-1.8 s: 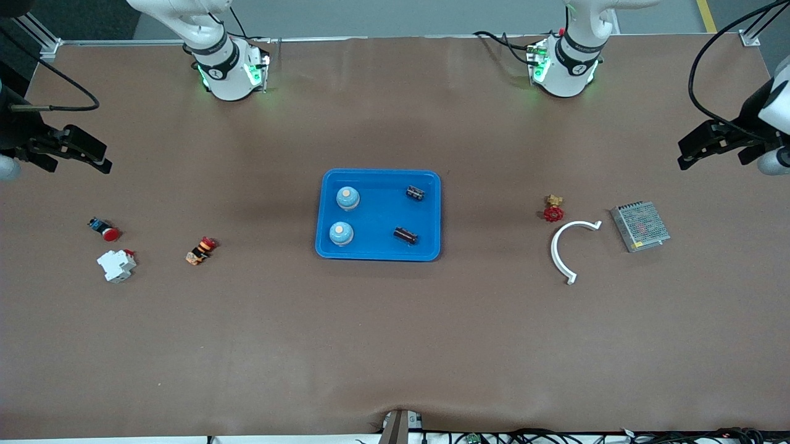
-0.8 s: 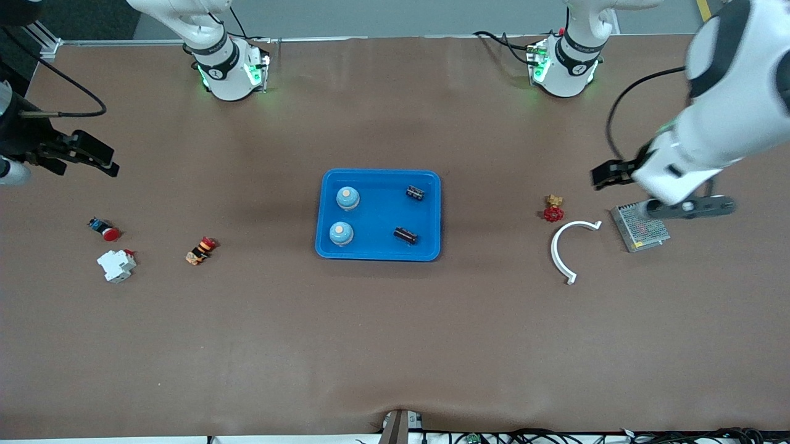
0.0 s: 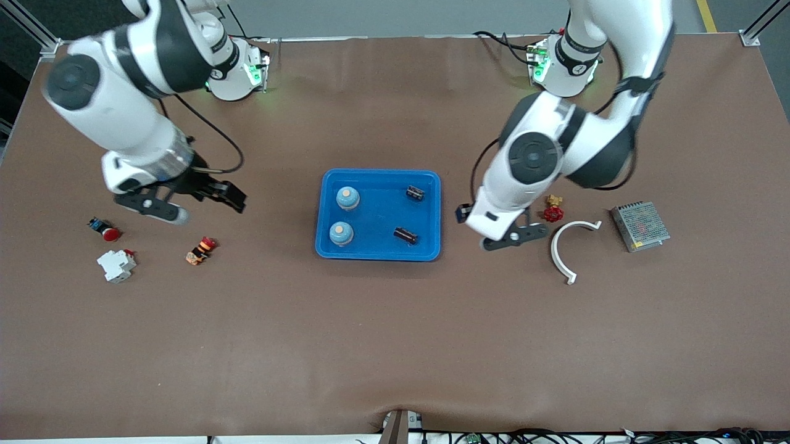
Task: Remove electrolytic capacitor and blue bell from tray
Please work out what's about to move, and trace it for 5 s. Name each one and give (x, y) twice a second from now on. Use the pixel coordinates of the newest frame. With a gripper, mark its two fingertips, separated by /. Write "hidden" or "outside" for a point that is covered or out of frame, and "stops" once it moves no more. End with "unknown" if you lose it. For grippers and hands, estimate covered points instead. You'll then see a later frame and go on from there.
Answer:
light blue bell: (341, 233) (341, 233) (341, 233) (341, 233) (341, 233) (341, 233) (343, 236) (343, 237) (300, 250) (266, 253) (272, 265)
robot's left gripper: (469, 219)/(505, 210) (419, 231)/(444, 219) (407, 226)/(426, 211) (397, 231)/(412, 215) (395, 232)/(406, 219) (399, 228)/(402, 225) (414, 230)/(414, 229) (438, 236)/(438, 236) (431, 231)/(432, 230) (405, 234)/(418, 225) (395, 240)/(411, 232)
robot's right gripper: (203, 198)/(240, 208) (280, 208)/(313, 219) (309, 217)/(339, 228) (320, 221)/(348, 231) (326, 224)/(353, 234) (331, 226)/(355, 234) (336, 229)/(355, 235) (336, 230)/(355, 237) (290, 242)/(312, 248) (256, 247)/(276, 250) (256, 250)/(274, 253)

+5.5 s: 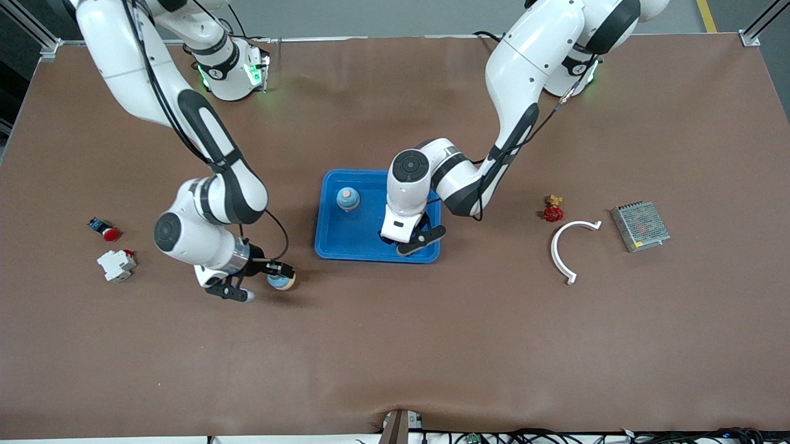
light blue bell: (281, 277) (287, 294) (283, 302) stops
robot's left gripper: (397, 243)/(407, 238) (430, 253)/(441, 246) (496, 249)/(507, 242) (528, 241)/(538, 233) (530, 239)/(539, 232) (523, 254)/(532, 246) (513, 264)/(536, 245) (472, 245)/(492, 220) (435, 223)/(449, 195) (412, 213)/(423, 190) (411, 206)/(416, 196)
robot's right gripper: (275, 272)/(293, 275) (281, 288)/(300, 293) (274, 298)/(293, 302) (267, 293)/(295, 300) (275, 263)/(305, 273) (312, 225)/(340, 233) (328, 210)/(356, 218) (338, 198)/(366, 206) (337, 195)/(364, 204) stops

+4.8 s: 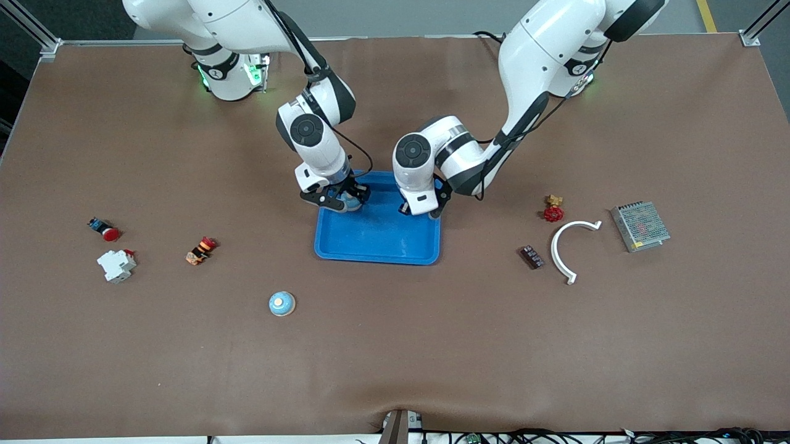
light blue bell: (351, 199) (349, 200) (304, 212) (263, 227) (256, 233) (249, 239) stops
robot's left gripper: (410, 208)/(418, 193) (410, 211)/(415, 201) (472, 234)/(478, 223) (548, 253)/(556, 243) (604, 267)/(612, 258) (597, 272)/(608, 258) (609, 290)/(635, 266) (647, 291)/(683, 271) (676, 264)/(724, 250) (686, 207)/(740, 196) (685, 172)/(738, 167)
robot's right gripper: (344, 195)/(362, 200) (341, 195)/(360, 201) (296, 206)/(317, 210) (255, 222)/(275, 224) (236, 235)/(256, 236) (238, 238)/(258, 239) (238, 237)/(258, 238) (231, 236)/(258, 238) (228, 241)/(258, 243) (211, 253)/(242, 254) (188, 258)/(221, 259)

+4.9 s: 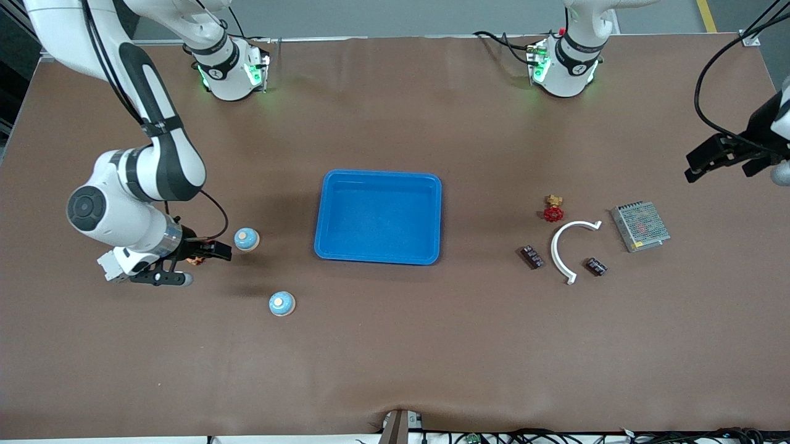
robot's left gripper: (689, 178)/(743, 172) (680, 161)/(734, 156) (674, 150)/(728, 145) (675, 148)/(729, 144) (675, 148)/(729, 144) (671, 148)/(725, 144) (668, 148)/(723, 144) (664, 153)/(718, 150) stops
robot's right gripper: (195, 256)/(227, 257) (166, 266)/(202, 267) (123, 253)/(164, 253) (77, 228)/(125, 229) (40, 184)/(94, 187) (51, 165)/(103, 169) (73, 162)/(119, 164) (69, 159)/(114, 162) (65, 158)/(110, 162) stops

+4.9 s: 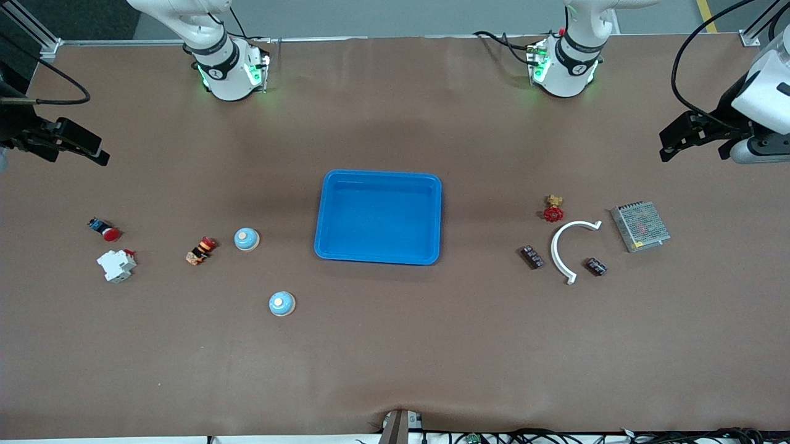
robot's left gripper: (664, 158)/(718, 155) (665, 159)/(719, 156) (666, 159)/(719, 156) (665, 159)/(719, 156) (666, 159)/(720, 156) (668, 160)/(722, 156) (670, 160)/(723, 156) (676, 161)/(730, 157) (669, 164)/(723, 160) (671, 165)/(725, 162) (672, 173)/(725, 169)
robot's right gripper: (59, 158)/(106, 161) (92, 158)/(141, 156) (106, 158)/(155, 156) (103, 159)/(152, 158) (76, 153)/(124, 156) (74, 140)/(122, 144) (76, 141)/(124, 145) (46, 139)/(97, 143) (39, 151)/(90, 157) stops

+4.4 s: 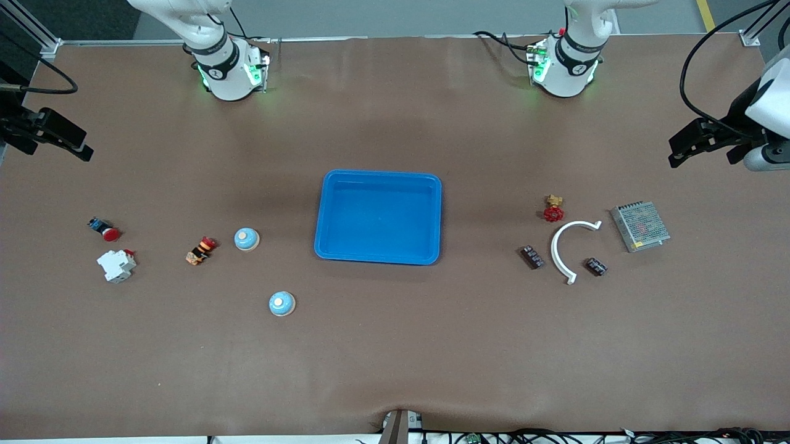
robot's left gripper: (673, 164)/(726, 160) (667, 172)/(720, 169) (688, 171)/(743, 167) (686, 171)/(742, 167) (689, 170)/(746, 166) (687, 169)/(743, 165) (680, 164)/(735, 161) (684, 163)/(737, 159) (696, 163)/(750, 160) (666, 160)/(719, 161) (654, 157)/(709, 159)

